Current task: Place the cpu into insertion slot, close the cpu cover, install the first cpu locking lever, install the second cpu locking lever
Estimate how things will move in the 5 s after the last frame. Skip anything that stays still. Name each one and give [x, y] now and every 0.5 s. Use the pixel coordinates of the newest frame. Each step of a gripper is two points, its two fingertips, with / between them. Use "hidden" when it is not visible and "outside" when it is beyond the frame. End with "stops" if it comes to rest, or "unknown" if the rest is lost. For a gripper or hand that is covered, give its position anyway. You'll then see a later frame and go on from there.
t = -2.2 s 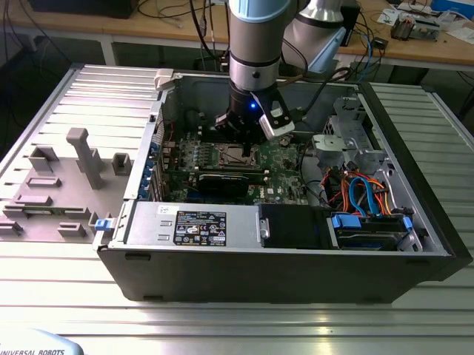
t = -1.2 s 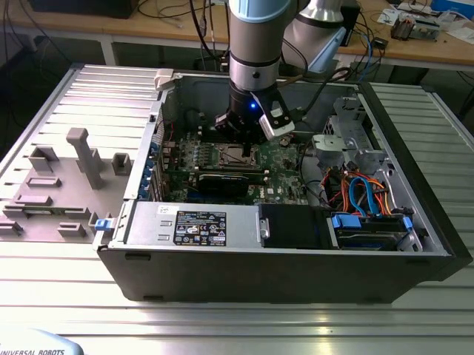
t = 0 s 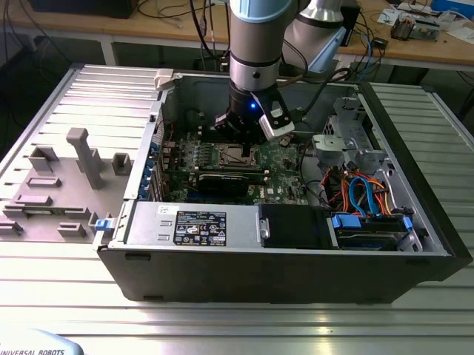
gripper: [246, 155]/[246, 155] [246, 155]/[246, 155] [246, 155]/[246, 155] [244, 157]/[243, 157] [243, 159]/[243, 159] [235, 159]/[235, 159] stops

